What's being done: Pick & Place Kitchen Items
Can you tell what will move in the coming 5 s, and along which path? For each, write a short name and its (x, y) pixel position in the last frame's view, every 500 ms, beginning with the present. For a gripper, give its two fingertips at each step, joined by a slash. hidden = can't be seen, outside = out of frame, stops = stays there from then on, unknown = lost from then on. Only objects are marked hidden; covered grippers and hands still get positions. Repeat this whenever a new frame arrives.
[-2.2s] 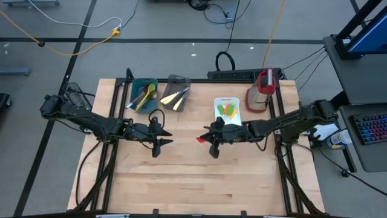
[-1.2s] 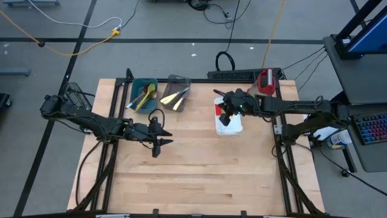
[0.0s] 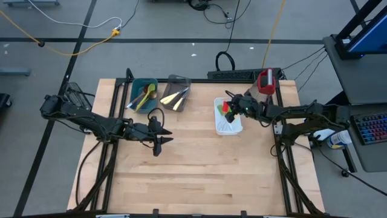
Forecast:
robot's left gripper: (173, 134)/(173, 139) (173, 134)/(174, 139) (173, 134)/(174, 139) (173, 133)/(173, 139) (166, 126)/(166, 130) (156, 119)/(156, 119) (145, 111)/(145, 111) (135, 108)/(135, 108) (138, 110)/(138, 111) (148, 119)/(149, 120) (150, 121)/(150, 122)
robot's right gripper: (227, 101)/(227, 101) (227, 106)/(227, 106) (226, 108)/(229, 105) (221, 107)/(224, 103) (221, 109)/(221, 109) (229, 109)/(229, 109) (234, 113)/(234, 113) (240, 113)/(240, 113) (245, 115)/(245, 115) (245, 120)/(245, 120) (243, 122)/(243, 122)

